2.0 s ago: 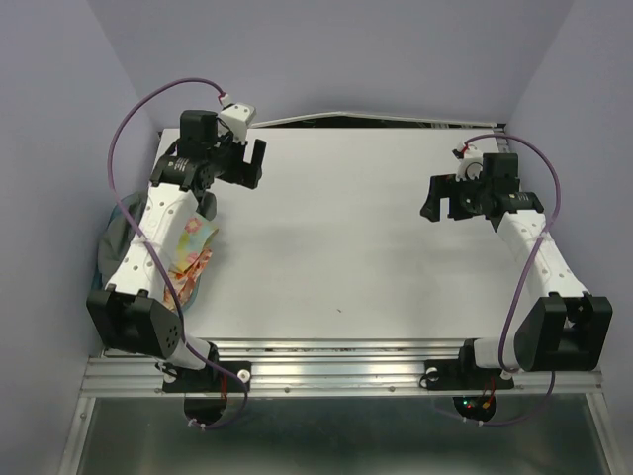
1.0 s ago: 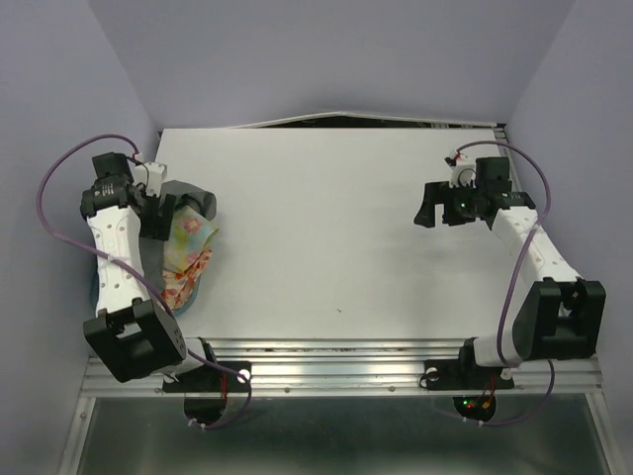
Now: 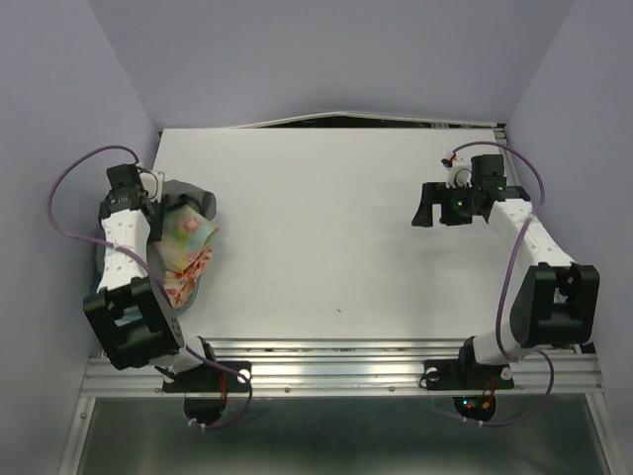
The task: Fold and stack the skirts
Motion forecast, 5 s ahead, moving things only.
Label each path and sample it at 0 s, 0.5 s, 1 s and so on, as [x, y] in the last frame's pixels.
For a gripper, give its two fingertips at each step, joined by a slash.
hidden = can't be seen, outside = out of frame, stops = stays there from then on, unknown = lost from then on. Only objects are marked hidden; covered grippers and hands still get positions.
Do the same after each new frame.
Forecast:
gray pleated skirt: [150, 226] [149, 197] [147, 165] [212, 156] [328, 199] [365, 247] [372, 250] [376, 250] [375, 250] [370, 248] [358, 246]
robot's left gripper: [134, 236]/[152, 238] [106, 188]/[106, 188] [62, 86]/[62, 86] [181, 52]/[181, 52] [319, 125]/[319, 125] [370, 182]/[370, 182] [359, 158]/[379, 171] [328, 224]/[334, 253] [343, 221]/[342, 249] [338, 218]/[338, 218] [322, 197]/[322, 197]
robot's right gripper: [413, 223]/[439, 221] [412, 222]/[438, 221] [412, 218]/[438, 216] [415, 203]/[442, 201] [428, 190]/[458, 181] [430, 199]/[461, 190] [429, 203]/[454, 199] [400, 220]/[417, 216] [395, 210]/[404, 208] [397, 195]/[397, 195] [396, 194]/[396, 194]

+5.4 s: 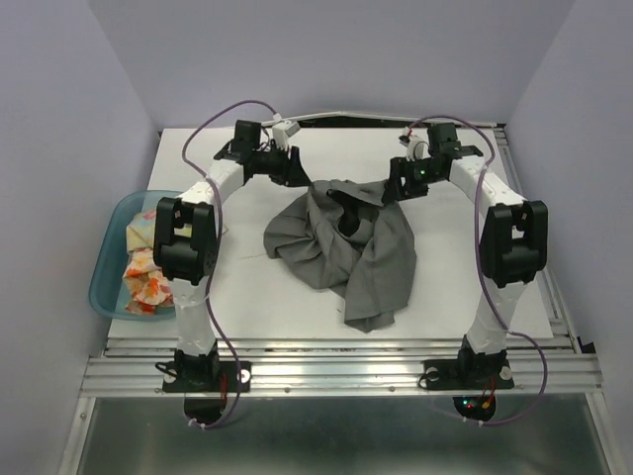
gray pleated skirt: [349, 245] [351, 247] [351, 247] [351, 247] [351, 247] [351, 247] [359, 226] [358, 205] [359, 223] [362, 175] [359, 114]
robot's left gripper: [303, 179]/[311, 182] [319, 172]/[335, 192] [340, 227]/[348, 244] [347, 229]/[352, 240] [351, 236]/[351, 236] [350, 237]/[350, 237] [338, 221]/[338, 221] [302, 178]/[302, 178] [304, 220]/[304, 220] [304, 113]/[304, 113] [288, 128]/[288, 128]
robot's right gripper: [383, 200]/[397, 199] [391, 182]/[408, 181] [382, 194]/[394, 191] [380, 197]/[386, 195] [378, 193]/[383, 192] [373, 197]/[384, 199] [387, 174]/[387, 174] [419, 134]/[419, 134] [415, 199]/[415, 199] [418, 131]/[418, 131] [425, 92]/[425, 92]

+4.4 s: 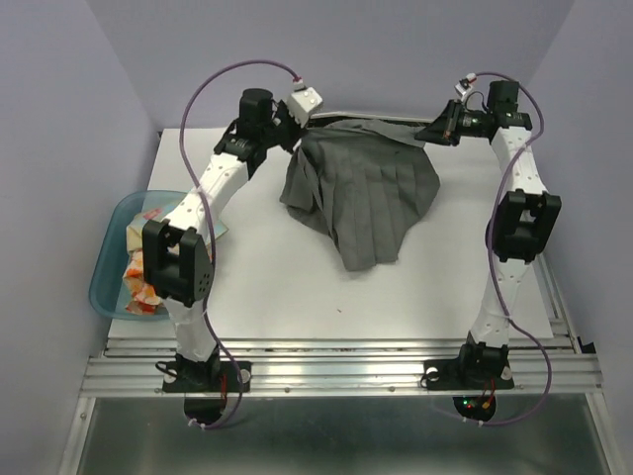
gray pleated skirt: [362, 187] [362, 100] [336, 207] [336, 207] [336, 207] [336, 207] [336, 207] [333, 209] [341, 209] [348, 215] [352, 229]
robot's left gripper: [304, 127]/[304, 127] [290, 109]/[290, 109] [287, 238]/[290, 273] [323, 224]/[326, 234] [342, 257]/[348, 272] [346, 255]/[350, 263] [344, 259]/[344, 259] [336, 275]/[336, 275] [355, 250]/[363, 278] [299, 217]/[311, 227] [308, 257]/[313, 262]
robot's right gripper: [419, 137]/[419, 137] [428, 80]/[428, 80] [420, 234]/[439, 239] [416, 219]/[428, 217] [409, 222]/[420, 222] [410, 221]/[421, 221] [410, 221]/[421, 221] [411, 220]/[421, 219] [409, 197]/[423, 195] [387, 203]/[401, 199] [389, 229]/[400, 223]

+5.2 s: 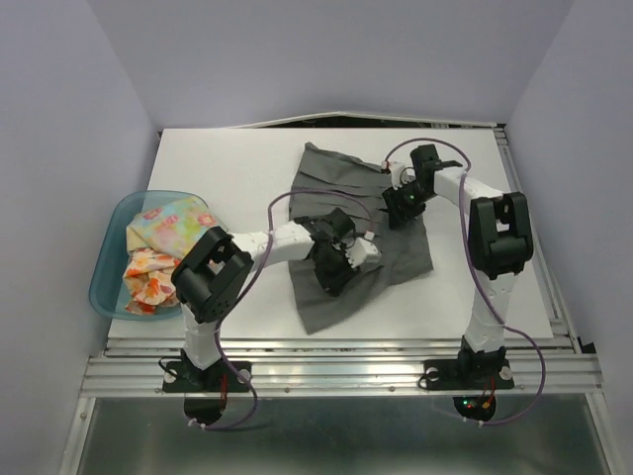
gray pleated skirt: [353, 234] [369, 250] [369, 250] [368, 250] [362, 247] [364, 242] [370, 243] [359, 231] [336, 206] stops
robot's left gripper: [335, 288]/[337, 294] [300, 142]/[316, 162] [298, 166]/[307, 188] [299, 172]/[306, 191] [286, 168]/[286, 168] [279, 155]/[289, 167] [340, 227]/[343, 232] [314, 196]/[319, 201] [292, 189]/[305, 204] [256, 235]/[263, 255] [266, 255]/[269, 277]
robot's right gripper: [395, 227]/[404, 221] [396, 190]/[410, 180] [390, 179]/[404, 169] [393, 180]/[407, 171] [396, 179]/[410, 170] [398, 170]/[414, 162] [417, 182]/[439, 176] [425, 221]/[439, 210] [387, 243]/[393, 225] [371, 261]/[374, 239] [380, 270]/[384, 245]

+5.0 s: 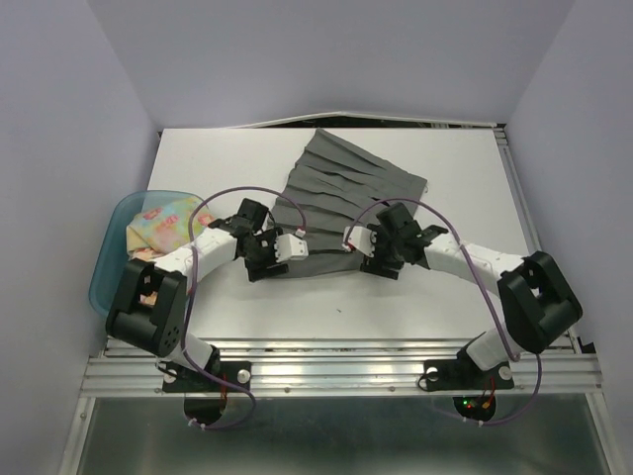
gray pleated skirt: [338, 209] [338, 209] [339, 209] [337, 212] [333, 217] [320, 230] [330, 221] [332, 218] [332, 218] [334, 219] [333, 226]
robot's left gripper: [265, 254]/[268, 276] [273, 255]/[275, 281] [272, 257]/[274, 275] [269, 259]/[269, 259] [253, 230]/[253, 230] [282, 173]/[282, 173] [306, 158]/[306, 158] [281, 137]/[301, 155] [284, 200]/[300, 209] [288, 208]/[302, 214] [273, 157]/[293, 168]
robot's right gripper: [380, 270]/[384, 246] [389, 277]/[392, 252] [392, 275]/[393, 254] [391, 264]/[391, 264] [382, 280]/[382, 280] [392, 260]/[392, 260] [396, 241]/[396, 241] [393, 233]/[401, 235] [400, 188]/[410, 187] [392, 228]/[395, 227] [361, 269]/[369, 272]

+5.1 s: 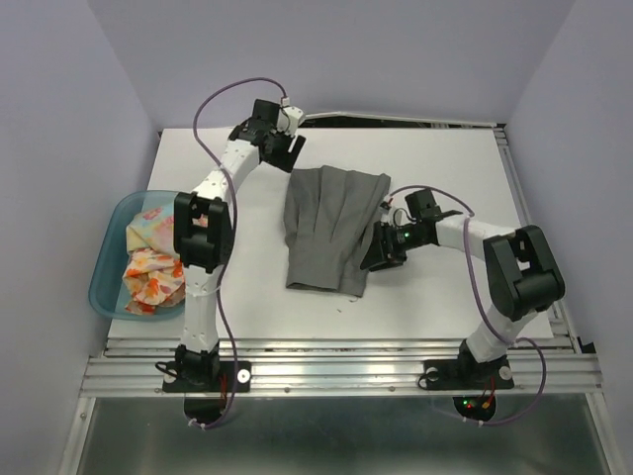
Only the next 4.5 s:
robot's left gripper: [273, 157]/[293, 168] [323, 237]/[342, 250] [329, 267]/[345, 277] [337, 263]/[337, 263] [351, 259]/[351, 259] [364, 266]/[364, 266] [357, 261]/[357, 261] [354, 261]/[354, 261] [351, 261]/[351, 261] [360, 262]/[360, 262]
robot's right gripper: [361, 266]/[369, 269] [359, 265]/[363, 269] [348, 270]/[350, 273] [348, 270]/[349, 271] [348, 270]/[348, 271] [348, 270]/[348, 271] [352, 264]/[354, 266] [368, 254]/[370, 255] [366, 271]/[366, 271] [365, 272]/[365, 272]

